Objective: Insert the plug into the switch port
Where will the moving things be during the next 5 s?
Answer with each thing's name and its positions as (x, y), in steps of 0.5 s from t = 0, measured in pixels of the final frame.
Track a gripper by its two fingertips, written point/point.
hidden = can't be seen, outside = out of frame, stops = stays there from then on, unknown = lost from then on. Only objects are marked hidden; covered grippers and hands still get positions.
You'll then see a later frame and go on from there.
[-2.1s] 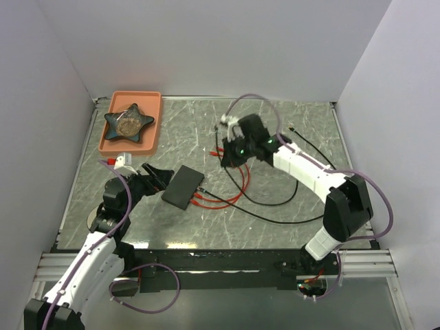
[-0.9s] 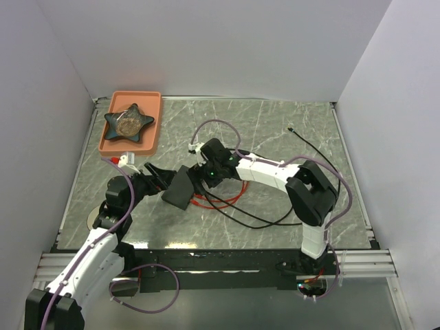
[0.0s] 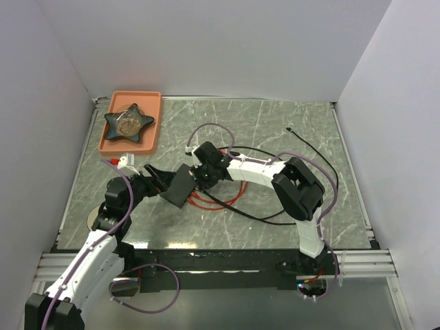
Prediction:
short black cable: (247, 182) (247, 179) (244, 179) (237, 180) stops
robot's left gripper: (159, 177)/(174, 172) (159, 175)/(174, 172) (163, 172)/(174, 178) (173, 176)/(178, 187) (176, 180)/(179, 187) (178, 183)/(178, 184) (171, 165)/(172, 165) (171, 168)/(171, 168) (171, 168)/(171, 168) (171, 168)/(171, 168) (167, 172)/(175, 165)
robot's right gripper: (202, 188)/(202, 188) (200, 181)/(200, 181) (199, 195)/(199, 195) (198, 202)/(198, 202) (196, 203)/(196, 203) (190, 204)/(191, 202) (187, 192)/(201, 172) (176, 187)/(187, 174) (176, 180)/(184, 172) (175, 178)/(178, 174) (177, 176)/(177, 176)

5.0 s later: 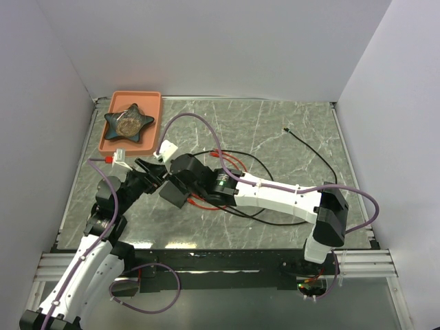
short black cable: (234, 179) (242, 179) (247, 178) (246, 176) stops
robot's left gripper: (167, 172)/(175, 165) (162, 175)/(173, 166) (159, 178)/(172, 168) (157, 181)/(173, 173) (163, 179)/(179, 172) (168, 176)/(183, 171) (171, 176)/(184, 173) stops
robot's right gripper: (177, 176)/(177, 176) (217, 175)/(217, 175) (234, 180)/(235, 180) (218, 178)/(219, 177) (213, 185)/(214, 184) (210, 189)/(211, 188) (208, 189)/(209, 189) (207, 189)/(207, 188) stops

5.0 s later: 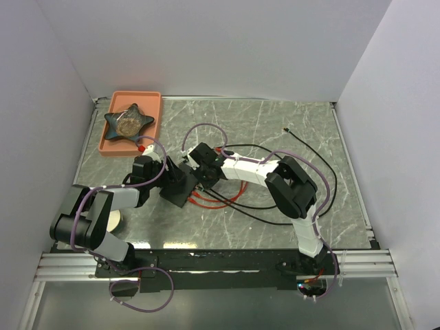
black network switch: (181, 185) (181, 185) (182, 185) (183, 185) (185, 186) (188, 187) (189, 188) (188, 190) (188, 191) (185, 192) (182, 192)
robot's left gripper: (172, 176)/(184, 173) (173, 176)/(184, 173) (173, 176)/(184, 174) (176, 175)/(186, 174) (180, 175)/(188, 175) (183, 177)/(191, 177) (189, 179)/(197, 181) (190, 179)/(198, 181) (186, 182)/(196, 183) (169, 176)/(186, 173) (149, 170)/(167, 164)
robot's right gripper: (205, 187)/(206, 186) (205, 186)/(206, 186) (205, 186)/(205, 185) (205, 186)/(206, 185) (207, 185)/(208, 184) (211, 186)/(211, 186) (215, 189)/(215, 188) (216, 191)/(217, 190) (213, 191)/(216, 188) (200, 188)/(212, 173) (198, 175)/(214, 159)

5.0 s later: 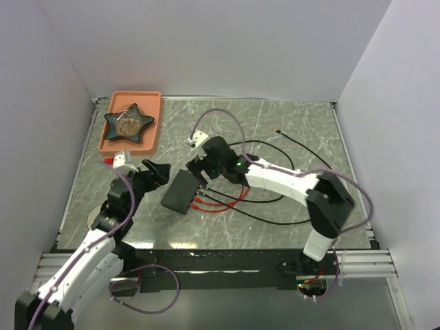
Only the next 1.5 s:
robot's left gripper: (150, 170)/(168, 164) (142, 171)/(159, 165) (138, 173)/(156, 166) (137, 173)/(155, 166)
robot's right gripper: (198, 176)/(214, 161) (213, 174)/(232, 159) (225, 174)/(245, 160) (225, 179)/(245, 162)

